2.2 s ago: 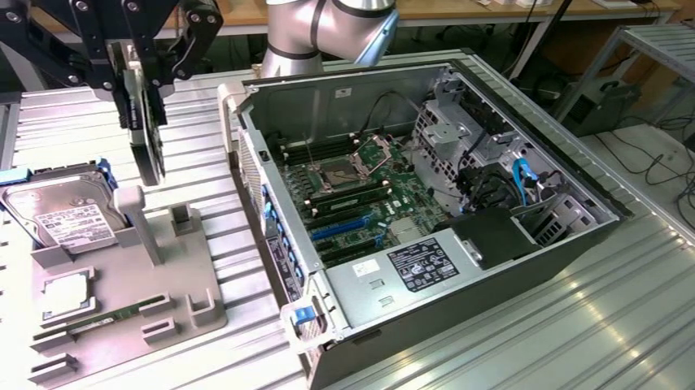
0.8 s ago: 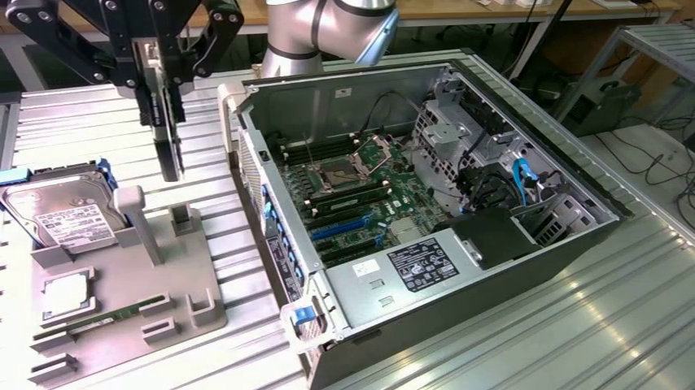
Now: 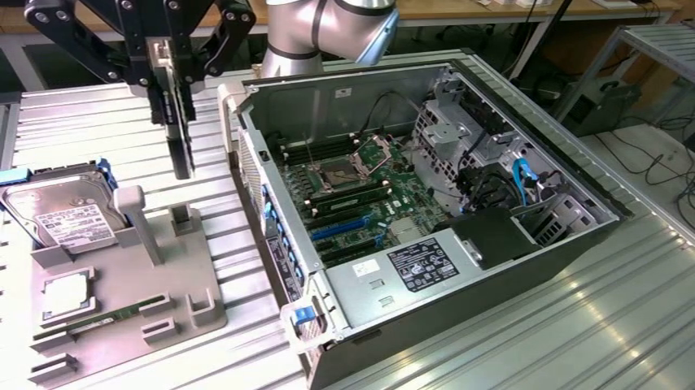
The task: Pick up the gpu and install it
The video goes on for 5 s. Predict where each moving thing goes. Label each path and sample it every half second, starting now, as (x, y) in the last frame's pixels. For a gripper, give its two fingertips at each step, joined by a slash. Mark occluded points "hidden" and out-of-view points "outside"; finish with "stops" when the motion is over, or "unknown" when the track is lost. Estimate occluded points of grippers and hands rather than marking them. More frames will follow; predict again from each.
graphics card: (175, 112) (182, 111) (189, 109) (196, 109) (203, 108) (210, 107) (217, 106) (224, 106) (232, 104) (240, 103) (247, 102)
gripper: (186, 113)/(164, 115) (193, 112)/(170, 115) (199, 111)/(177, 114) (205, 111)/(183, 113) (211, 110)/(190, 112) (218, 109)/(197, 111) (225, 108)/(203, 110) (231, 107)/(210, 109) (239, 106)/(219, 108) (248, 105)/(228, 106) (255, 104)/(235, 106)

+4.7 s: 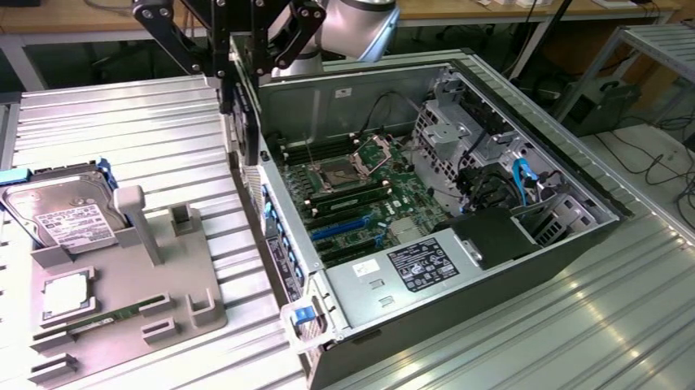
graphics card: (243, 103) (249, 102) (256, 101) (262, 101) (268, 100) (275, 99) (283, 98) (291, 97) (298, 96) (306, 95) (315, 94)
gripper: (250, 104)/(230, 106) (257, 104)/(237, 105) (264, 103)/(244, 104) (270, 102)/(250, 104) (274, 101)/(255, 103) (279, 101)/(260, 102) (285, 100)/(267, 102) (291, 99)/(272, 101) (300, 98)/(282, 100) (312, 96)/(294, 98) (320, 97)/(303, 99)

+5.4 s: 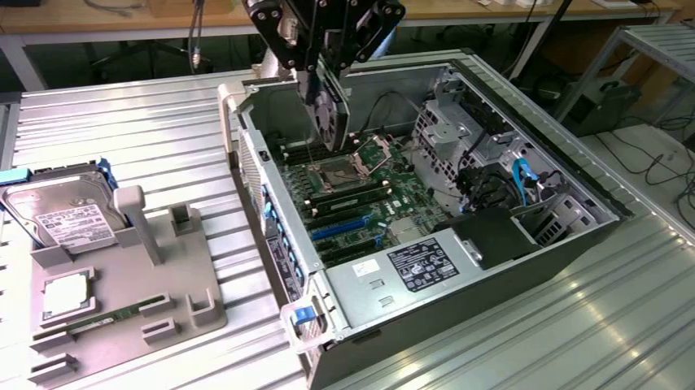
graphics card: (321, 93) (331, 93) (338, 92) (344, 91) (351, 90) (356, 89) (362, 88) (368, 88) (374, 87) (380, 86) (385, 86)
gripper: (326, 96)/(309, 98) (336, 95)/(320, 97) (345, 94)/(329, 96) (352, 93)/(336, 95) (358, 92)/(342, 94) (363, 92)/(348, 94) (370, 91)/(355, 93) (377, 90)/(362, 92) (383, 90)/(368, 92) (389, 89)/(374, 91) (396, 89)/(381, 90)

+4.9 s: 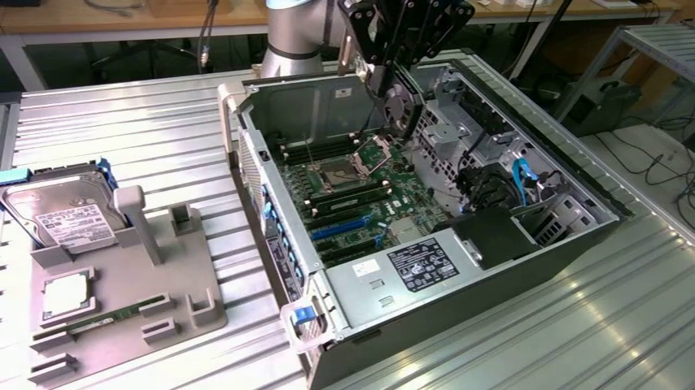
graphics card: (384, 86) (389, 85) (393, 85) (397, 85) (399, 85) (398, 84) (396, 83) (394, 82) (391, 81) stops
gripper: (394, 89)/(380, 90) (401, 88)/(387, 90) (409, 87)/(396, 89) (410, 87)/(396, 89) (410, 87)/(396, 89) (410, 87)/(396, 89) (409, 87)/(396, 89) (406, 85)/(395, 89) stops

